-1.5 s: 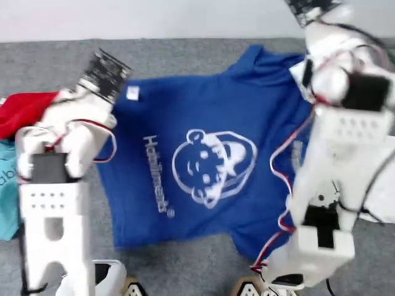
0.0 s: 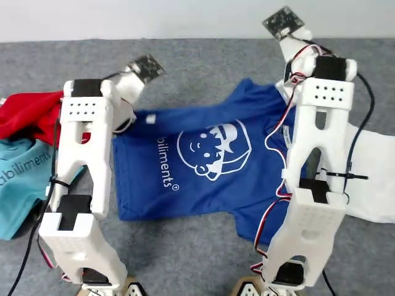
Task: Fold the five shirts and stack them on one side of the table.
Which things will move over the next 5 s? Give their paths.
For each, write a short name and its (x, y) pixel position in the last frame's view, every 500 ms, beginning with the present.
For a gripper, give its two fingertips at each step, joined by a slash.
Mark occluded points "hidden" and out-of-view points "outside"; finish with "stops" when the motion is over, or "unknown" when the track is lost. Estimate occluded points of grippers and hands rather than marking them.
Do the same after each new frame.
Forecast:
blue T-shirt: (223, 163) (222, 157) (220, 152) (219, 151) (221, 170) (222, 182) (223, 185) (222, 186) (222, 186) (220, 187) (219, 187)
left gripper: (123, 125)/(127, 128) (123, 115)/(127, 118) (123, 106)/(127, 109) (124, 106)/(128, 109) (131, 142)/(135, 144) (133, 172)/(137, 174) (134, 197)/(138, 197) (130, 175)/(139, 177) (148, 183)/(155, 185) (143, 213)/(149, 214) (162, 193)/(168, 195)
right gripper: (294, 107)/(289, 110) (295, 102)/(291, 104) (296, 96)/(292, 99) (297, 98)/(292, 101) (292, 129)/(288, 132) (294, 153)/(290, 156) (304, 166)/(299, 169) (300, 158)/(290, 159) (296, 155)/(285, 155) (301, 156)/(290, 157) (307, 165)/(296, 166)

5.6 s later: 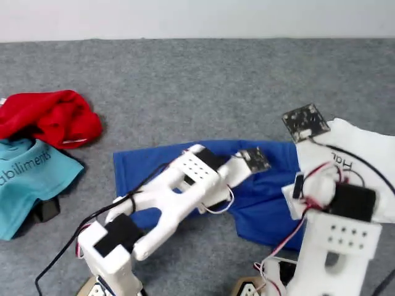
blue T-shirt: (218, 187) (218, 187) (218, 187) (218, 187) (218, 187) (218, 187) (217, 184) (217, 180) stops
left gripper: (206, 198)/(209, 205) (207, 193)/(210, 201) (216, 207)/(219, 213) (173, 194)/(177, 197) (124, 209)/(131, 210) (114, 166)/(122, 170) (121, 155)/(125, 157) (119, 143)/(125, 146) (120, 157)/(126, 160) (125, 181)/(130, 182) (126, 181)/(131, 183)
right gripper: (306, 208)/(296, 211) (307, 215)/(297, 217) (307, 216)/(297, 218) (307, 216)/(297, 218) (307, 216)/(297, 218) (307, 216)/(297, 218) (307, 216)/(297, 218) (306, 216)/(296, 218) (300, 204)/(290, 206) (295, 179)/(286, 180) (309, 162)/(304, 163)

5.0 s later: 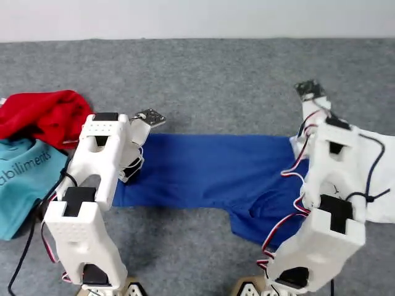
left gripper: (126, 181)/(131, 183) (124, 173)/(129, 175) (159, 178)/(164, 179) (143, 178)/(148, 180) (121, 181)/(126, 182) (128, 176)/(133, 178) (205, 200)/(209, 205) (239, 219)/(242, 228) (240, 214)/(243, 221) (241, 207)/(243, 212) (233, 190)/(236, 194)
right gripper: (309, 162)/(304, 163) (293, 160)/(287, 162) (334, 159)/(327, 160) (346, 185)/(338, 184) (350, 198)/(343, 197) (347, 203)/(340, 202) (343, 205)/(335, 203) stops

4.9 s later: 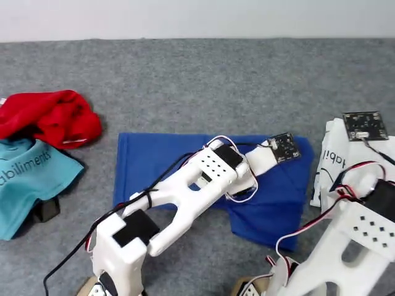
left gripper: (235, 193)/(238, 197) (225, 178)/(229, 181) (226, 177)/(230, 181) (228, 172)/(233, 177) (232, 168)/(237, 174) (226, 159)/(231, 164) (214, 144)/(220, 149) (189, 126)/(197, 131) (136, 119)/(145, 122) (121, 118)/(130, 120) (101, 117)/(111, 118)
right gripper: (343, 205)/(335, 203) (343, 205)/(335, 203) (343, 205)/(335, 203) (321, 206)/(313, 206) (297, 206)/(289, 207) (290, 201)/(283, 202) (290, 195)/(282, 195) (283, 188)/(276, 189) (275, 189)/(268, 190) (286, 191)/(279, 192) (298, 190)/(291, 191)

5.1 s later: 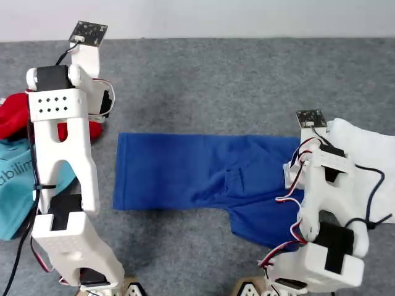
blue T-shirt: (218, 178) (218, 178) (218, 178) (218, 178) (218, 178) (216, 176) (213, 172) stops
left gripper: (98, 117)/(107, 118) (83, 118)/(92, 117) (157, 142)/(167, 146) (235, 201)/(240, 210) (266, 233)/(269, 242) (275, 223)/(277, 228) (274, 197)/(277, 201) (260, 178)/(263, 182) (254, 169)/(259, 176) (256, 189)/(260, 196) (220, 177)/(225, 179)
right gripper: (300, 190)/(294, 191) (286, 188)/(280, 189) (333, 195)/(327, 194) (358, 218)/(352, 215) (362, 221)/(356, 218) stops

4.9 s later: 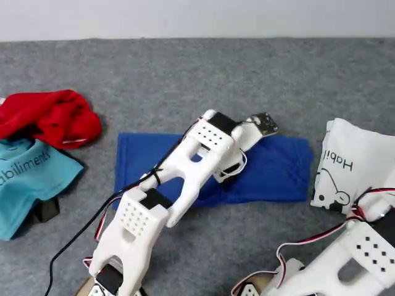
blue T-shirt: (212, 170) (212, 170) (212, 170) (212, 170) (208, 170) (202, 170) (198, 169) (213, 168) (226, 170) stops
left gripper: (225, 182)/(229, 184) (204, 155)/(211, 159) (156, 144)/(173, 149) (105, 160)/(134, 166) (115, 172)/(133, 175) (132, 166)/(137, 167) (157, 150)/(162, 152) (204, 154)/(209, 157) (244, 167)/(248, 170) (242, 158)/(249, 164) (220, 138)/(231, 147)
right gripper: (362, 223)/(356, 220) (362, 223)/(356, 220) (362, 223)/(356, 220) (362, 223)/(356, 220) (362, 223)/(356, 220) (361, 224)/(355, 221) (358, 227)/(352, 224) stops

